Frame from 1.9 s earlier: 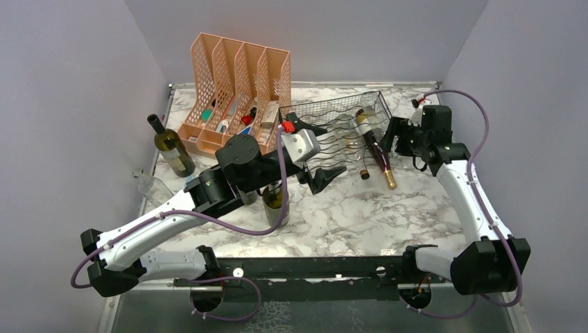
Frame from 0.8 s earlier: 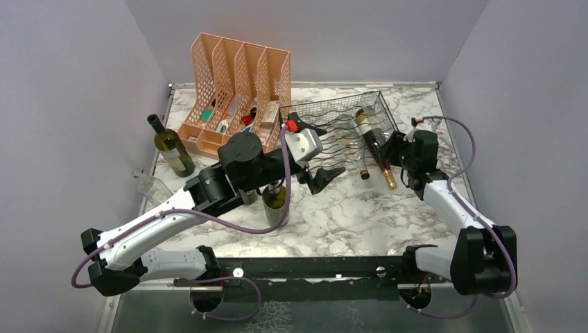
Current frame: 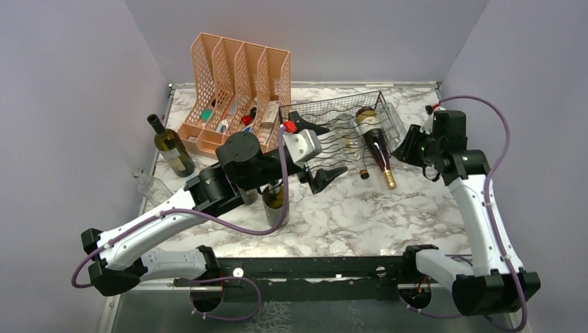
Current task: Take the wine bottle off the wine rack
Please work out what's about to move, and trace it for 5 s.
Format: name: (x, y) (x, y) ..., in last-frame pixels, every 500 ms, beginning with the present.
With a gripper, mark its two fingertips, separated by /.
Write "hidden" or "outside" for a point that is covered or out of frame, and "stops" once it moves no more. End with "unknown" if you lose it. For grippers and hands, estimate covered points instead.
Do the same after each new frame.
clear square glass bottle: (394, 129) (388, 151) (363, 157) (370, 164) (383, 167) (407, 172) (427, 173) (427, 173) (428, 173) (429, 170) (434, 166)
robot's left gripper: (331, 131)/(347, 168) (375, 160)/(375, 200) (392, 162)/(388, 184) (388, 163)/(391, 183) (383, 169)/(389, 187) (380, 149)/(394, 180) (347, 128)/(366, 163) (320, 113)/(346, 146) (319, 111)/(345, 144) (275, 63)/(312, 88) (272, 75)/(308, 99)
robot's right gripper: (396, 153)/(403, 155) (399, 181)/(407, 183) (387, 193)/(394, 194) (392, 172)/(408, 174) (390, 161)/(397, 162) (420, 166)/(429, 170) (439, 163)/(448, 168) (437, 160)/(446, 164) (433, 155)/(458, 168) (433, 110)/(471, 115) (432, 147)/(463, 161)

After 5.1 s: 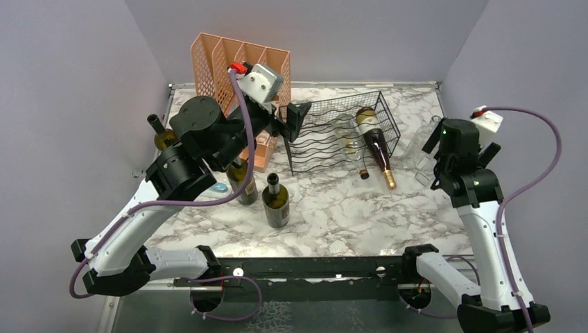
clear square glass bottle: (435, 165) (435, 165) (435, 165) (435, 165) (435, 167) (480, 117) (406, 135) (365, 161) (362, 166) hidden hidden
robot's left gripper: (275, 77)/(309, 102) (280, 85)/(311, 114) (292, 103)/(319, 131) (296, 103)/(323, 132) (297, 100)/(323, 129) (311, 108)/(335, 137) (326, 93)/(351, 116) (343, 117)/(366, 125) (356, 124)/(364, 126) (355, 174)/(361, 181) (350, 173)/(356, 180)
robot's right gripper: (440, 141)/(470, 159) (494, 77)/(522, 99) (459, 128)/(483, 144) (440, 146)/(461, 161) (443, 157)/(454, 166) (485, 115)/(501, 126) (385, 119)/(395, 111) (362, 161)/(366, 149) (358, 164)/(365, 151) (420, 145)/(455, 138) (430, 154)/(467, 150)

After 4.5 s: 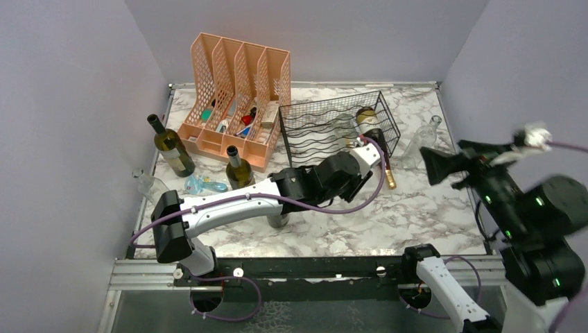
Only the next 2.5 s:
clear square glass bottle: hidden hidden (364, 185) (348, 186) stops
robot's left gripper: (354, 174)/(361, 181) (350, 173)/(356, 180) (348, 168)/(363, 182) (350, 149)/(375, 172) (216, 75)/(256, 98) (214, 84)/(253, 106)
robot's right gripper: (422, 145)/(457, 139) (430, 154)/(467, 150) (429, 154)/(465, 149) (424, 152)/(460, 143) (431, 132)/(468, 118) (434, 127)/(471, 114)

